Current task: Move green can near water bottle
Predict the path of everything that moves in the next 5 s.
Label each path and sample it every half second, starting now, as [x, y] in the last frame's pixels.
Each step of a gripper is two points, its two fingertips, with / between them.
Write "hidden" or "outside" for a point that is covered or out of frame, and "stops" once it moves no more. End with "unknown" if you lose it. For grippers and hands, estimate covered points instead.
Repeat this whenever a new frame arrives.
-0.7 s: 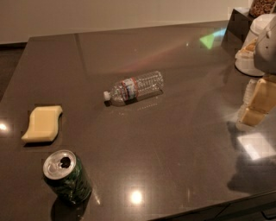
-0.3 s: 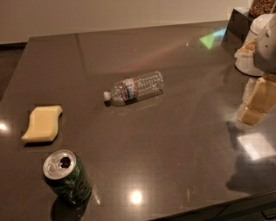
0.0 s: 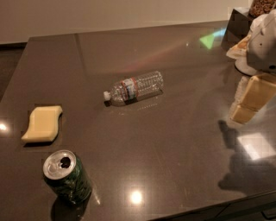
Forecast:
robot gripper: [227, 54]/[231, 125] [193, 56]/[200, 127] [167, 63]/[176, 134] [145, 72]/[156, 144] [126, 81]/[141, 156] [109, 91]/[127, 171] [94, 101]/[116, 185] [80, 111]/[103, 199] [71, 119]/[93, 207] [65, 126]/[86, 212] [61, 133]/[80, 210]

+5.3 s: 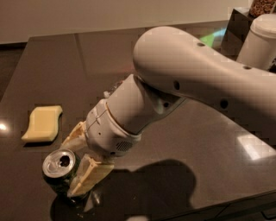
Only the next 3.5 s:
green soda can: [66, 176] [72, 161] [91, 137] [112, 119] [131, 106] [141, 99] [145, 97] [146, 96]
robot gripper: [60, 151]/[70, 195] [70, 140]/[75, 179] [91, 117]/[93, 151] [113, 100]/[112, 131] [133, 88]/[129, 115] [144, 82]/[140, 108] [148, 80]/[143, 105] [149, 80]/[144, 103]

